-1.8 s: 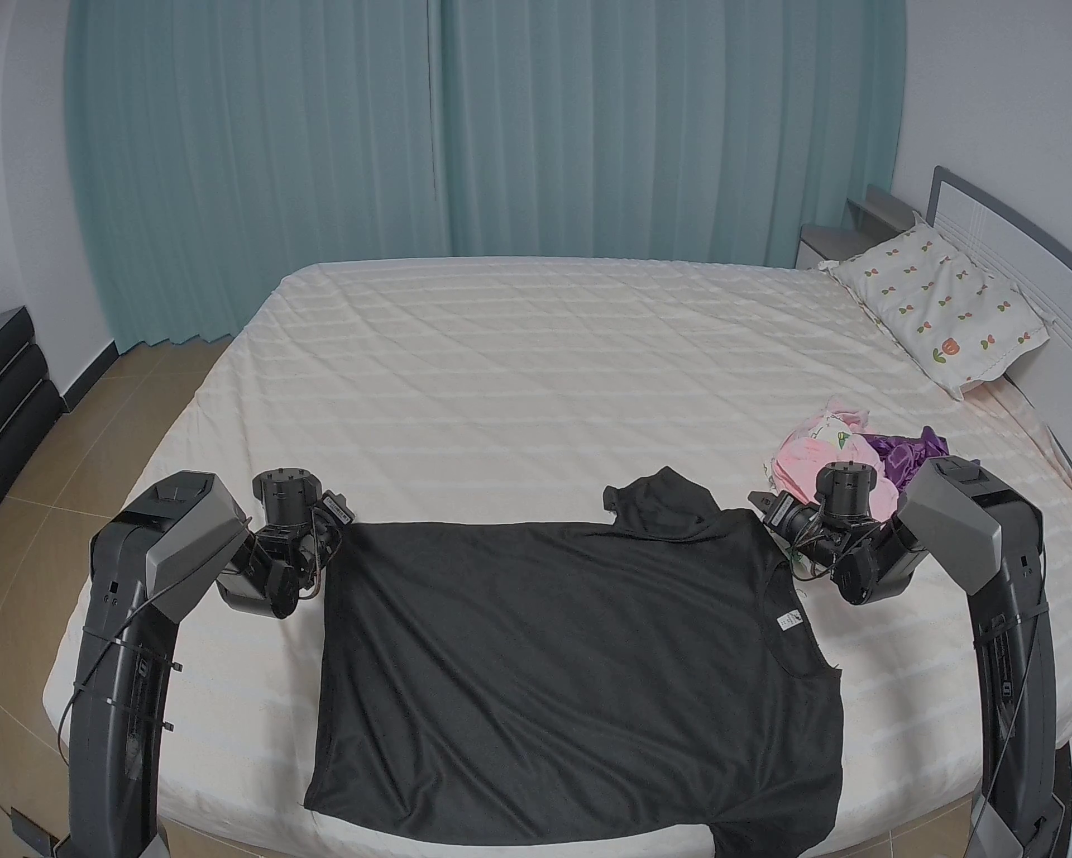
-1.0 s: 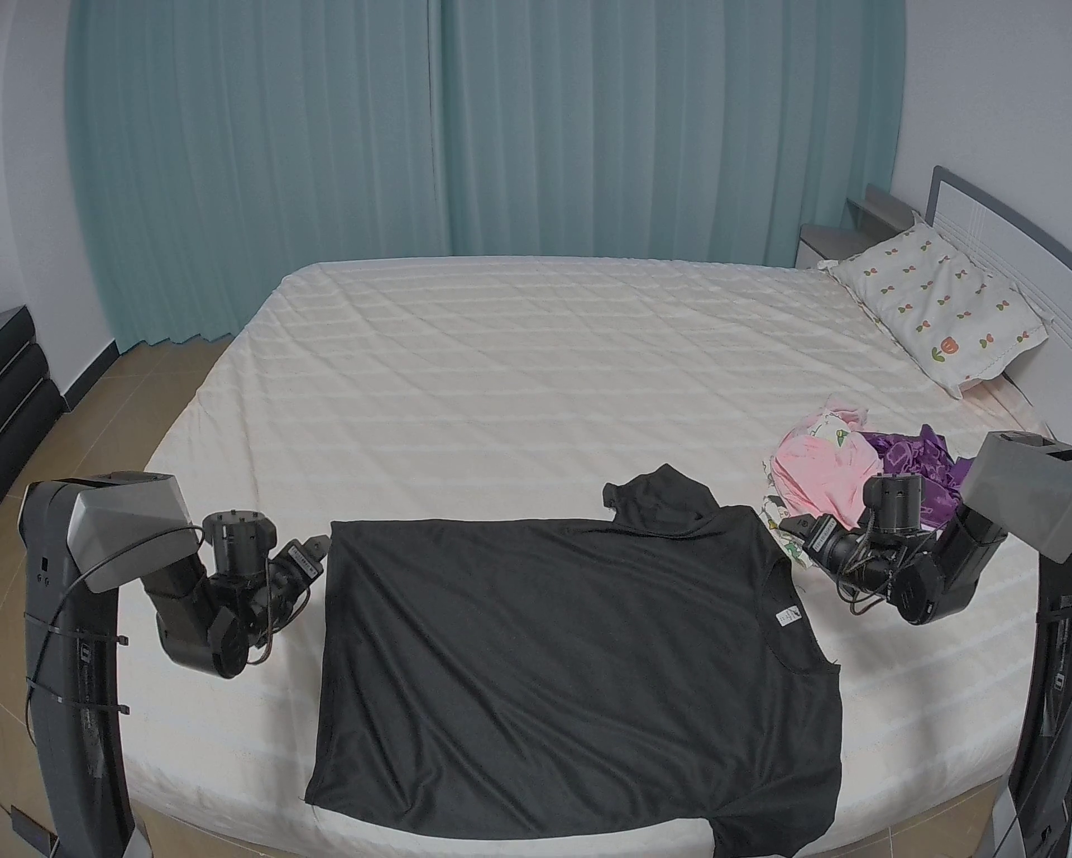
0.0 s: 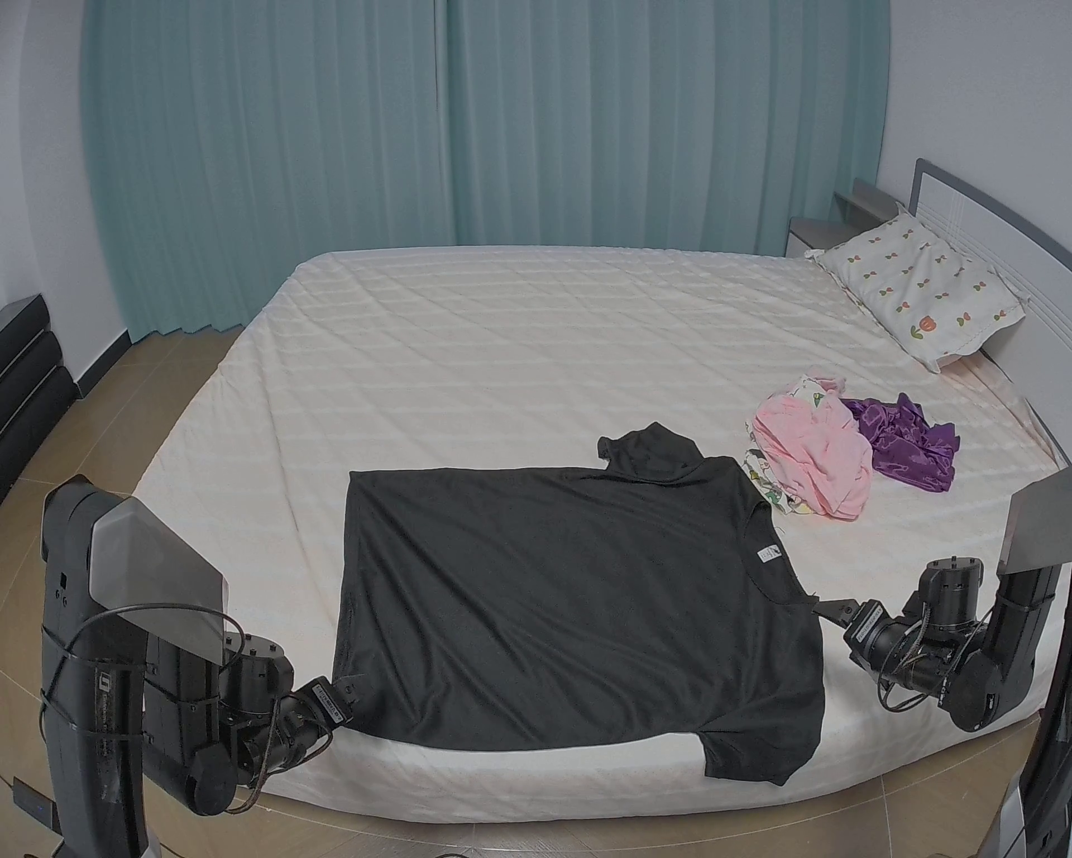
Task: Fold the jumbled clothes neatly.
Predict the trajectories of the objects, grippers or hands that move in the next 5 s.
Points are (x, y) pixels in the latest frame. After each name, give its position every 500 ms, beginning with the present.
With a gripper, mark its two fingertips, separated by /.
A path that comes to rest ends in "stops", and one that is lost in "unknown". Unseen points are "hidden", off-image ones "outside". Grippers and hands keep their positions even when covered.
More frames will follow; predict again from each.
black T-shirt: (586, 602) (586, 602) (581, 605) (580, 606) (580, 607) (580, 607) (582, 611) (585, 618) (585, 621) (585, 626) (585, 642)
robot's left gripper: (313, 715)/(367, 681) (335, 708)/(341, 706) (319, 737)/(323, 736) (314, 743)/(318, 742) (315, 742)/(318, 740) (315, 742)/(319, 740) (312, 746)/(316, 745) (310, 759)/(314, 759) (291, 766)/(332, 758) (273, 732)/(335, 708) (269, 716)/(327, 687)
robot's right gripper: (818, 607)/(852, 653) (812, 617)/(849, 660) (806, 684)/(855, 703) (791, 714)/(843, 723) (762, 723)/(816, 726) (792, 733)/(798, 733) (820, 743)/(824, 743) (834, 749)/(837, 748) (808, 750)/(858, 741) (803, 720)/(854, 722) (802, 720)/(853, 722)

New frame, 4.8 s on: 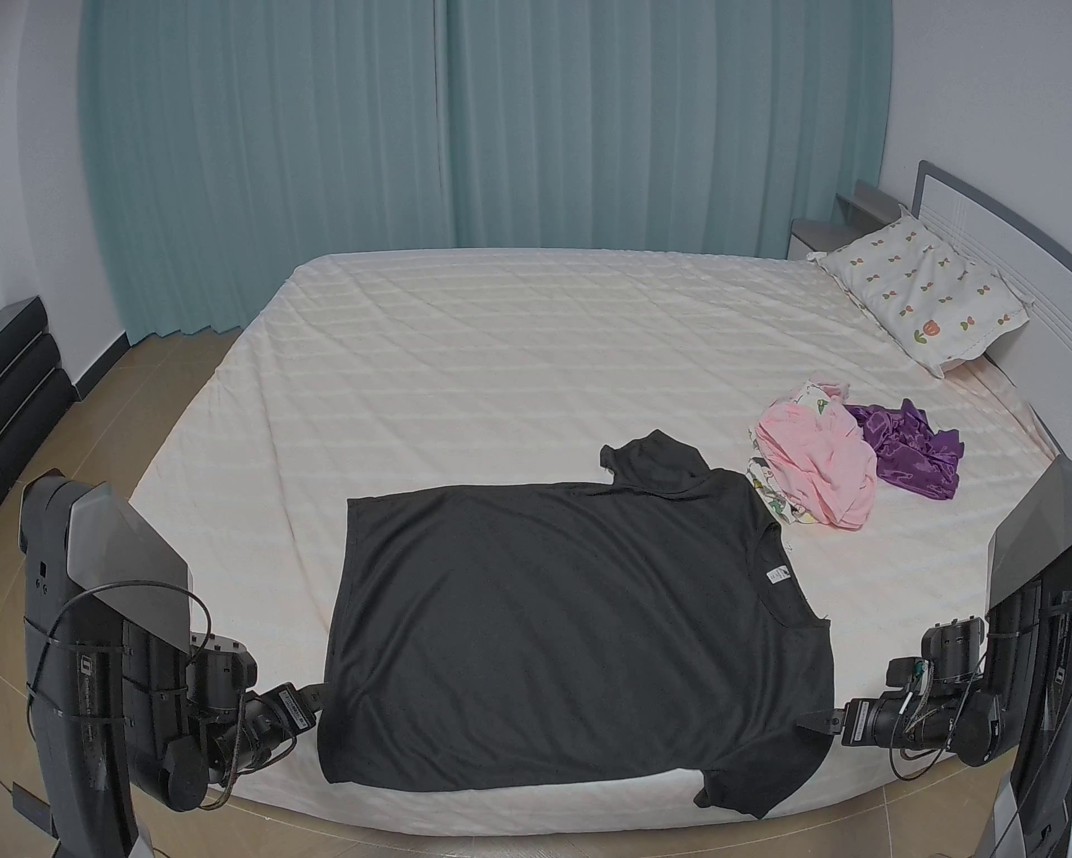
black T-shirt: (585, 633) (586, 654) (587, 674) (588, 694) stops
robot's left gripper: (269, 717)/(328, 689) (268, 713)/(324, 682) (270, 705)/(321, 668) (277, 707)/(324, 665) (279, 709)/(324, 665) (281, 711)/(325, 668) (280, 711)/(325, 668) (280, 711)/(325, 668) (280, 712)/(325, 669) (278, 690)/(323, 646) (292, 601)/(337, 557)
robot's right gripper: (802, 720)/(853, 722) (802, 715)/(852, 718) (792, 635)/(839, 653) (752, 520)/(802, 544) (700, 466)/(751, 490) (691, 489)/(733, 508) (727, 473)/(729, 474) (696, 481)/(740, 504) (694, 492)/(715, 503) (720, 467)/(723, 468) (724, 463)/(727, 465)

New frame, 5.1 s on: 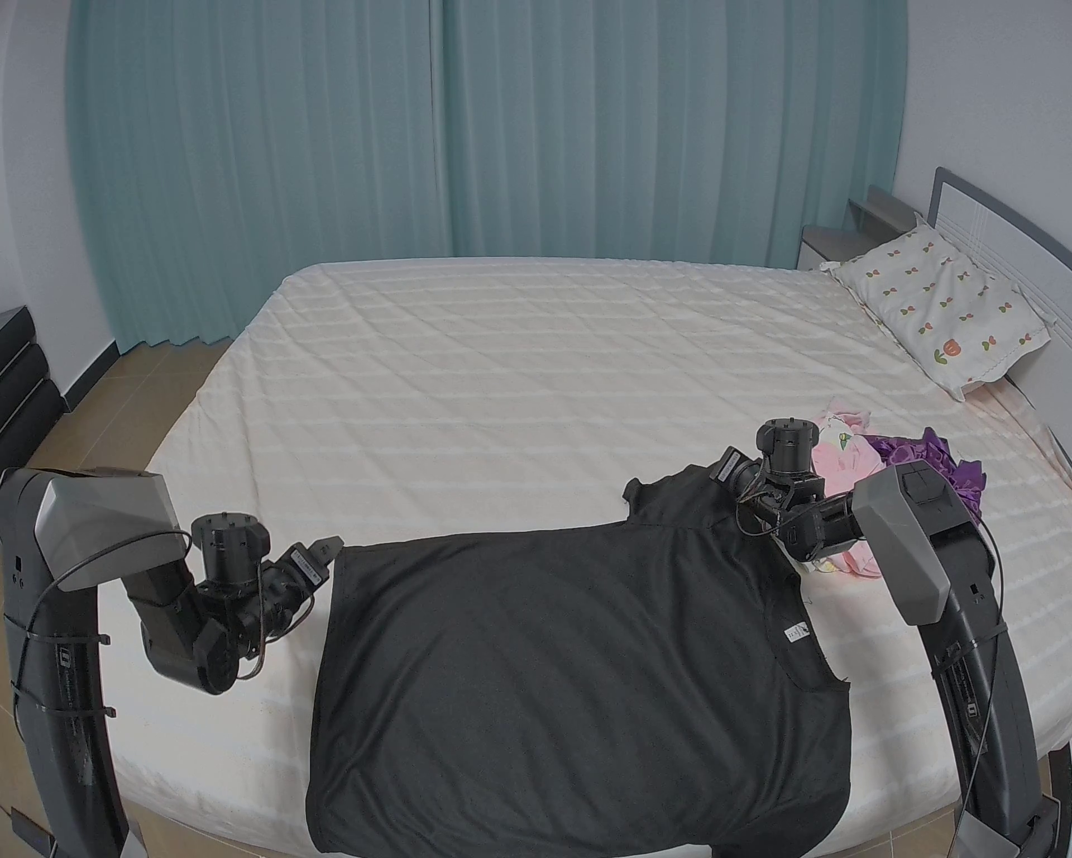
black T-shirt: (591, 689) (591, 689) (591, 685) (591, 676) (591, 671) (591, 680) (591, 668) (591, 632) (591, 601) stops
robot's left gripper: (298, 582)/(343, 538) (319, 558)/(369, 524) (342, 560)/(377, 538) (337, 521)/(340, 518) (339, 519)/(345, 515) (317, 540)/(365, 506) (294, 581)/(345, 545) (287, 691)/(338, 651) (308, 732)/(366, 699) (321, 720)/(381, 694) (341, 718)/(344, 717)
robot's right gripper: (725, 465)/(727, 467) (727, 473)/(729, 474) (729, 473)/(731, 474) (734, 449)/(736, 450) (735, 443)/(738, 445) (716, 445)/(760, 477) (748, 495)/(794, 532) (796, 566)/(835, 614) (805, 595)/(841, 645) (805, 597)/(840, 646) (810, 627)/(856, 661)

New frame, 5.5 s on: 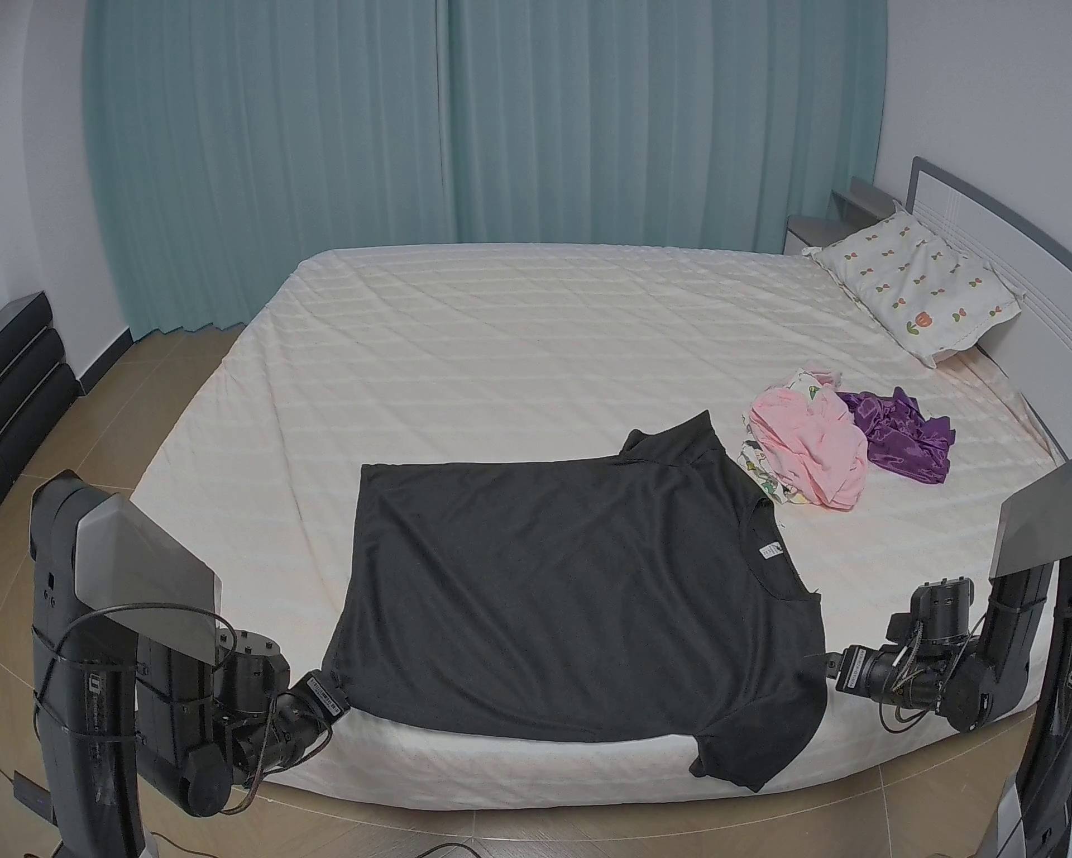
robot's left gripper: (340, 698)/(343, 695) (336, 693)/(339, 691) (335, 690)/(338, 687) (337, 686)/(339, 683) (337, 687)/(339, 684) (336, 686)/(338, 683) (336, 686)/(338, 684) (332, 686)/(335, 684) (317, 674)/(319, 671) (317, 693)/(320, 691) (324, 718)/(327, 716)
robot's right gripper: (806, 659)/(857, 674) (786, 656)/(836, 671) (806, 614)/(809, 615) (776, 566)/(798, 575) (788, 604)/(832, 624) (770, 697)/(822, 702) (780, 713)/(794, 713) (818, 730)/(821, 730) (844, 726)/(847, 727) (857, 755)/(860, 755) (864, 755)/(867, 755)

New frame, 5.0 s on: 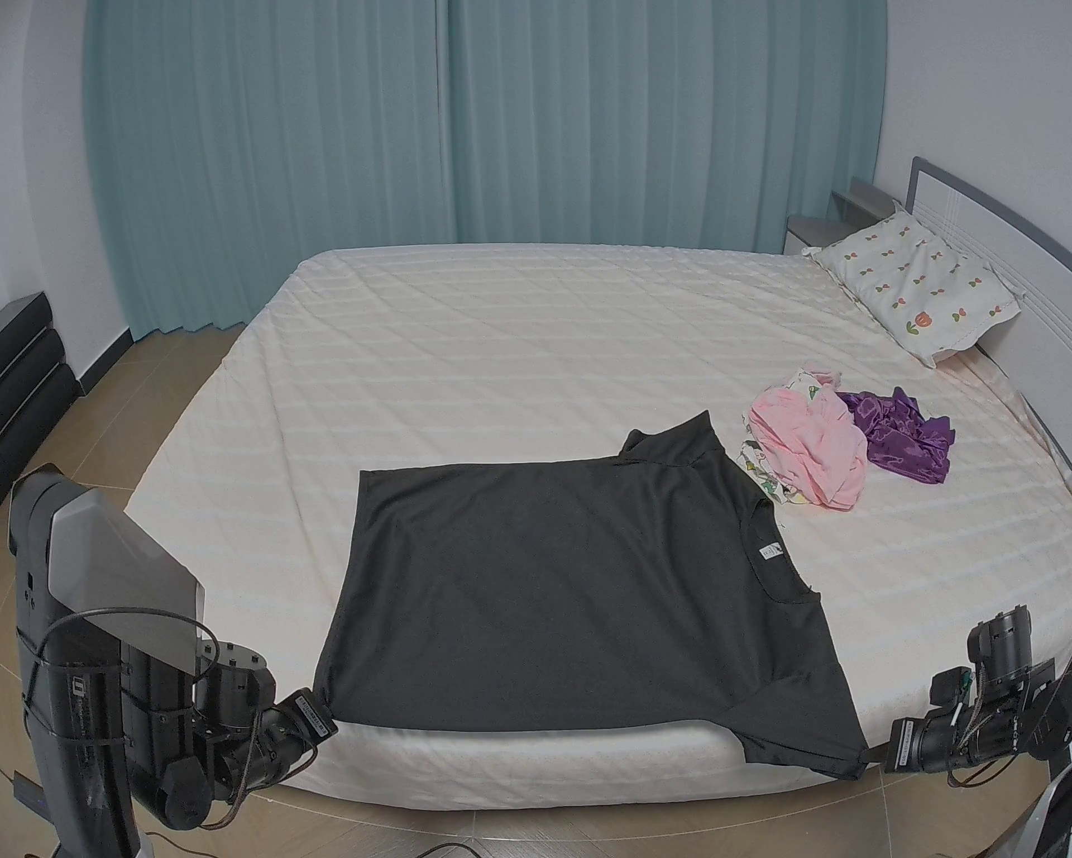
black T-shirt: (595, 597) (595, 611) (596, 620) (593, 600) (594, 586) (595, 575) (595, 571) (593, 566) (591, 566) stops
robot's left gripper: (324, 718)/(327, 716) (325, 762)/(329, 760) (332, 754)/(336, 753) (330, 694)/(333, 693) (331, 671)/(335, 670) (309, 640)/(312, 638) (313, 614)/(317, 611) (332, 591)/(335, 589) (349, 576)/(352, 573) (332, 601)/(383, 560) (299, 642)/(351, 595)
robot's right gripper: (864, 755)/(867, 755) (870, 766)/(873, 766) (875, 756)/(878, 756) (878, 662)/(880, 663) (874, 595)/(876, 596) (864, 580)/(866, 581) (857, 555)/(860, 556) (834, 528)/(836, 529) (815, 528)/(818, 529) (771, 530)/(812, 566) (805, 544)/(838, 600)

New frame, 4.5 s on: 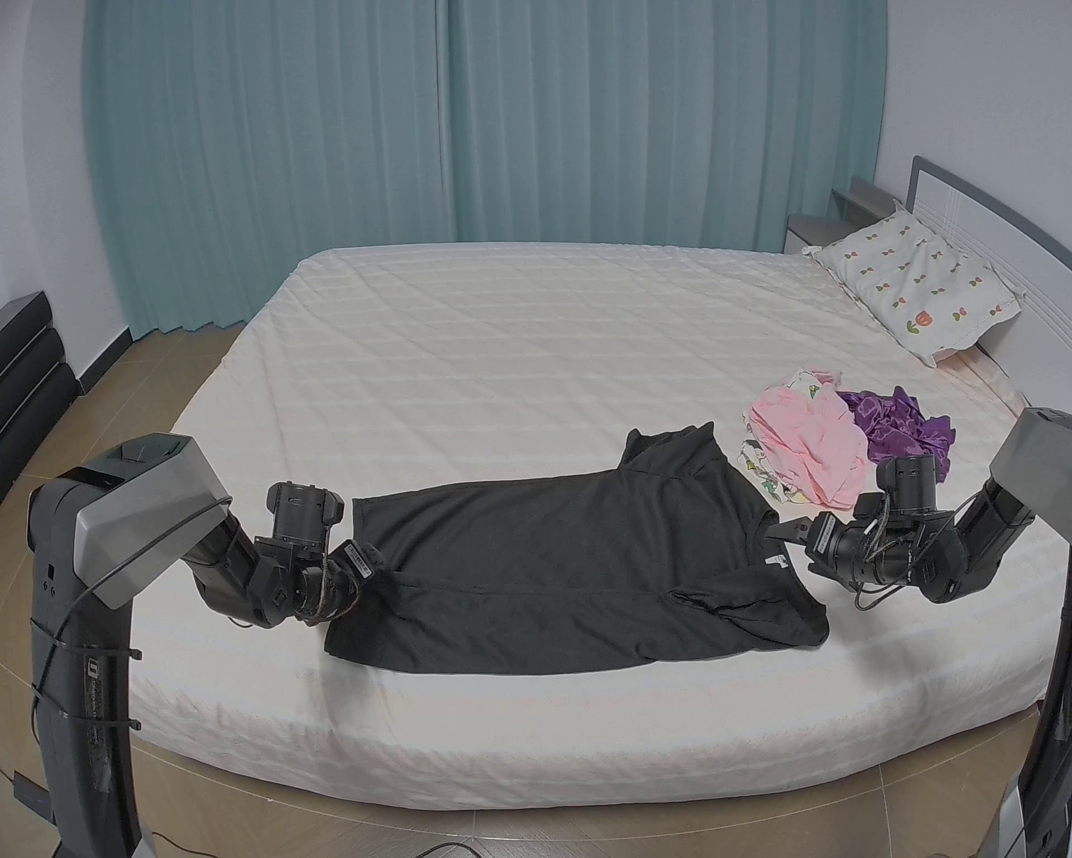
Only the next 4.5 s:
black T-shirt: (590, 568) (590, 575) (590, 584) (590, 594) (591, 612) stops
robot's left gripper: (332, 601)/(383, 560) (299, 642)/(351, 595) (293, 684)/(339, 633) (296, 699)/(339, 649) (301, 705)/(346, 657) stops
robot's right gripper: (771, 530)/(812, 566) (805, 544)/(838, 600) (827, 574)/(856, 634) (806, 585)/(838, 642) (769, 571)/(806, 624) (755, 598)/(798, 643) (772, 618)/(782, 628) (787, 618)/(789, 621) (802, 620)/(804, 623) (792, 640)/(835, 666)

